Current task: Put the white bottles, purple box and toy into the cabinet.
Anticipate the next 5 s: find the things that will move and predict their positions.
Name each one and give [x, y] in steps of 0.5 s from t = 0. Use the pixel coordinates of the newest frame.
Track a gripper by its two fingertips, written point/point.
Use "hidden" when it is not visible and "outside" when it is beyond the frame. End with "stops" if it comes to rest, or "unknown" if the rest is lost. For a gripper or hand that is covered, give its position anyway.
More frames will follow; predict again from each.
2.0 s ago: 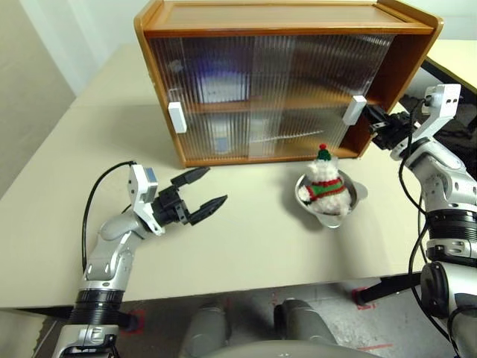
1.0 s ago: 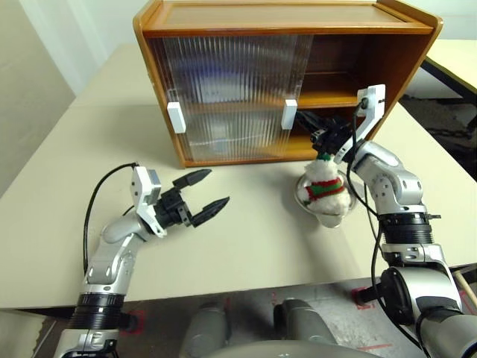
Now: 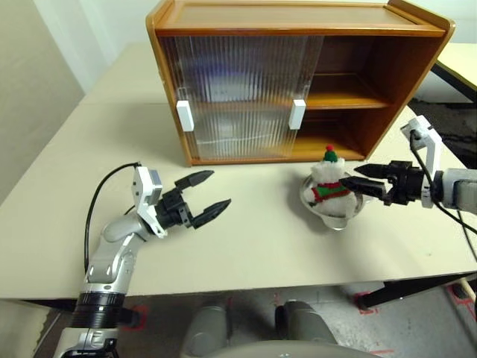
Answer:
ribbed glass sliding door with white handle: [250, 94] [255, 93] [260, 93] stops
white plush toy with red and green sweater: [331, 188] [336, 190] [337, 190] [351, 154] [373, 92] [373, 72] [368, 69] [364, 68] [358, 68] stops
left gripper: [214, 172]/[231, 199] [216, 173]/[232, 201] [214, 160]/[233, 187] [214, 157]/[232, 185] [215, 155]/[232, 182] [215, 153]/[233, 181] [215, 153]/[233, 180] [214, 155]/[232, 182] stops
right gripper: [339, 181]/[354, 169] [326, 193]/[339, 186] [320, 191]/[332, 186] [343, 152]/[350, 151] [366, 86]/[373, 84] [365, 67]/[372, 65] [366, 57]/[381, 58] [378, 110]/[388, 109] [376, 168]/[380, 168] [364, 186]/[368, 192] [365, 178]/[368, 182]

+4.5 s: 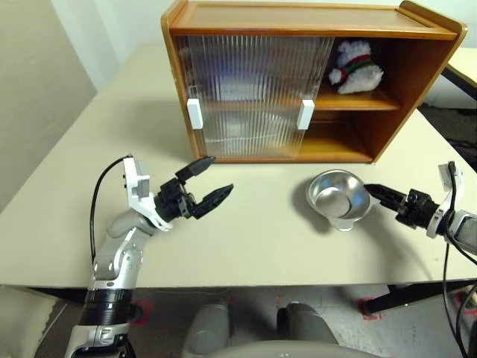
ribbed glass sliding door with white handle: [259, 94] [262, 95] [257, 94] [254, 93] [249, 93] [245, 92] [247, 92] [247, 92] [250, 92] [263, 92] [289, 92]
white plush toy with red and green sweater: [356, 69] [359, 70] [354, 68] [351, 68] [346, 66] [342, 65] [344, 65] [344, 64] [347, 65] [352, 65] [356, 66]
steel bowl with tab handles: [340, 198] [336, 196] [337, 161] [338, 142] [328, 132] [319, 125] [321, 127] [322, 127] [325, 127] [329, 128] [332, 128]
right gripper: [364, 186]/[368, 192] [365, 178]/[368, 182] [370, 149]/[372, 153] [369, 135]/[370, 140] [355, 128]/[356, 133] [343, 124]/[345, 130] [351, 129]/[350, 135] [320, 130]/[322, 132] [284, 114]/[289, 115] [289, 103]/[294, 104] [317, 102]/[322, 103]

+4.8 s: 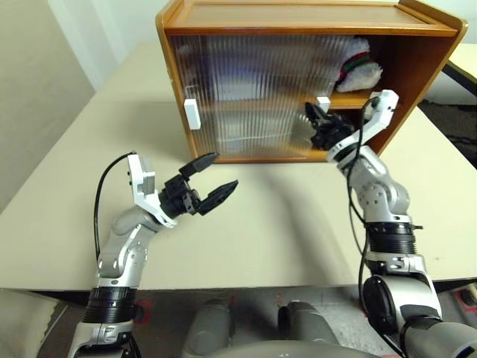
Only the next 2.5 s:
ribbed glass sliding door with white handle: [277, 92] [307, 92] [336, 93] [356, 93] [360, 93] [362, 93]
left gripper: [219, 154]/[238, 181] [220, 155]/[239, 181] [221, 155]/[240, 181] [221, 155]/[240, 181] [214, 155]/[234, 180] [167, 156]/[193, 169]
right gripper: [306, 102]/[310, 103] [334, 102]/[339, 102] [364, 102]/[368, 102] [385, 102]/[389, 102] [382, 111]/[389, 111] [367, 162]/[387, 157]

